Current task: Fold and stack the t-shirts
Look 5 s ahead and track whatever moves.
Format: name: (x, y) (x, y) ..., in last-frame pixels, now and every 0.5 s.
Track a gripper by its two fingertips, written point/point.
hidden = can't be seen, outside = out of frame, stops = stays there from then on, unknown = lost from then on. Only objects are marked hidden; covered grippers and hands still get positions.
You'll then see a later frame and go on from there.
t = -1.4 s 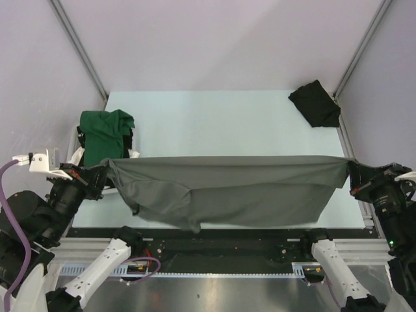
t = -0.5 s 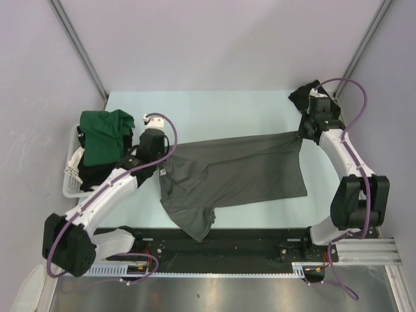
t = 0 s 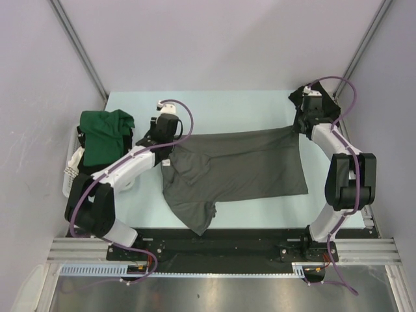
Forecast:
robot's left gripper: (154, 135)/(161, 136) (146, 130)/(160, 131) (158, 137)/(172, 137) (162, 139)/(175, 140) (164, 140)/(176, 141) (167, 142)/(178, 143) (180, 171)/(191, 171) (188, 187)/(198, 187) (194, 178)/(204, 178) (191, 180)/(199, 181) (189, 182)/(195, 183)
robot's right gripper: (297, 128)/(298, 128) (297, 124)/(303, 125) (297, 131)/(303, 133) (295, 139)/(299, 141) (292, 141)/(297, 143) (293, 142)/(293, 142) (294, 136)/(294, 136) (295, 133)/(295, 133) stops

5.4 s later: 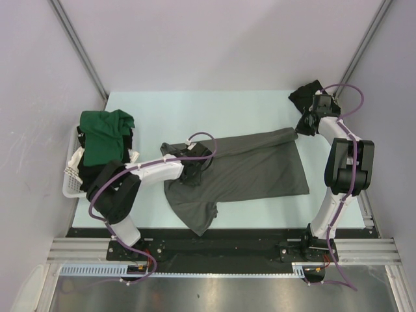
grey t-shirt: (227, 174) (227, 174) (227, 173) (230, 162) (240, 112) (240, 106) (240, 99) (235, 114) (218, 172) (218, 183) (231, 144)
robot's left gripper: (189, 184)/(195, 184) (193, 184)/(195, 184) (193, 182)/(193, 182) (186, 139)/(186, 139) (156, 73)/(156, 73) (137, 37)/(137, 37) (120, 18)/(120, 18) (117, 104)/(117, 104) (131, 188)/(131, 188) (143, 202)/(143, 202) (165, 114)/(165, 114)
robot's right gripper: (297, 131)/(297, 131) (297, 131)/(297, 131) (296, 131)/(296, 131) (298, 116)/(298, 116) (311, 50)/(311, 50) (315, 37)/(315, 37) (326, 17)/(326, 17) (331, 76)/(331, 76) (321, 153)/(321, 153) (306, 189)/(306, 189) (301, 140)/(301, 140)

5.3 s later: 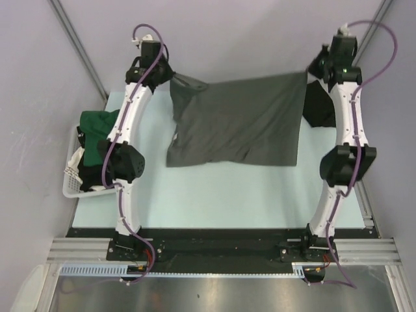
grey t-shirt: (239, 121) (221, 56) (229, 126) (223, 171) (223, 178) (224, 179) (224, 179) (224, 179) (224, 179) (224, 179) (227, 176)
robot's left gripper: (170, 74)/(170, 74) (135, 21)/(135, 21) (160, 157)/(160, 157) (156, 205)/(157, 205) (159, 194)/(161, 194) (168, 159)/(171, 158) (166, 156)/(168, 155) stops
robot's right gripper: (308, 69)/(308, 69) (321, 33)/(321, 33) (316, 131)/(316, 131) (295, 200)/(298, 202) (291, 192)/(299, 197) (298, 154)/(305, 157) (297, 142)/(303, 145) (298, 138)/(303, 140) (297, 140)/(303, 141) (299, 144)/(300, 144) (299, 139)/(299, 139)

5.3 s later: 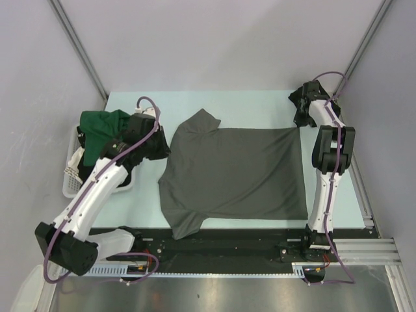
robot's left gripper: (168, 151)/(169, 151) (179, 125)/(184, 125) (192, 108)/(199, 107) (199, 103)/(207, 100) (199, 110)/(206, 106) (198, 111)/(204, 108) (199, 113)/(203, 110) (202, 114)/(202, 114) (196, 122)/(196, 122) (189, 125)/(190, 125) (193, 110)/(196, 109)

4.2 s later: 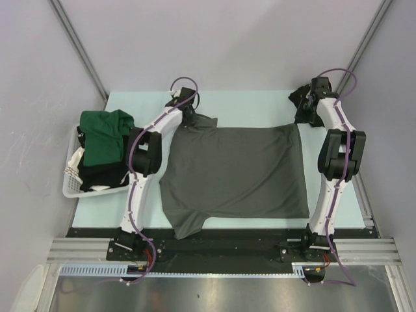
robot's left gripper: (192, 124)/(192, 124) (190, 121)/(192, 119) (194, 109)/(197, 107) (192, 117)/(196, 115) (189, 115)/(193, 113) (191, 116)/(194, 115) (193, 116)/(193, 116) (184, 107)/(184, 107) (172, 107)/(172, 107) (173, 111)/(173, 111) (170, 120)/(170, 120)
robot's right gripper: (296, 122)/(296, 122) (295, 122)/(295, 122) (295, 122)/(295, 122) (296, 121)/(296, 121) (297, 121)/(297, 121) (296, 120)/(296, 120) (296, 120)/(296, 120) (299, 120)/(299, 120) (306, 119)/(306, 119) (305, 119)/(305, 119) (307, 123)/(307, 123)

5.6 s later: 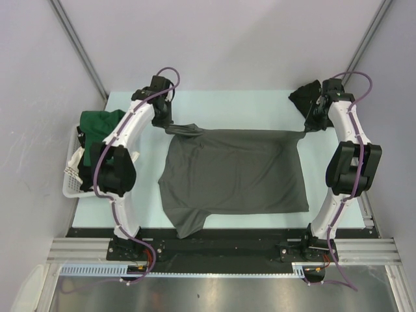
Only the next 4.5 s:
grey t-shirt: (230, 174) (230, 178) (229, 183) stops
robot's left gripper: (165, 127)/(165, 127) (162, 138)/(162, 138) (162, 153)/(162, 153) (165, 164)/(165, 164) (166, 167)/(166, 167) (168, 170)/(169, 170) (165, 172)/(169, 172) (168, 163)/(171, 163) (169, 161)/(173, 160) (169, 154)/(173, 154)
robot's right gripper: (306, 131)/(306, 131) (304, 139)/(304, 139) (305, 150)/(305, 150) (303, 162)/(303, 162) (300, 165)/(301, 166) (299, 168)/(302, 168) (298, 167)/(305, 169) (298, 172)/(306, 174) (300, 174)/(323, 176) (295, 143)/(318, 146)

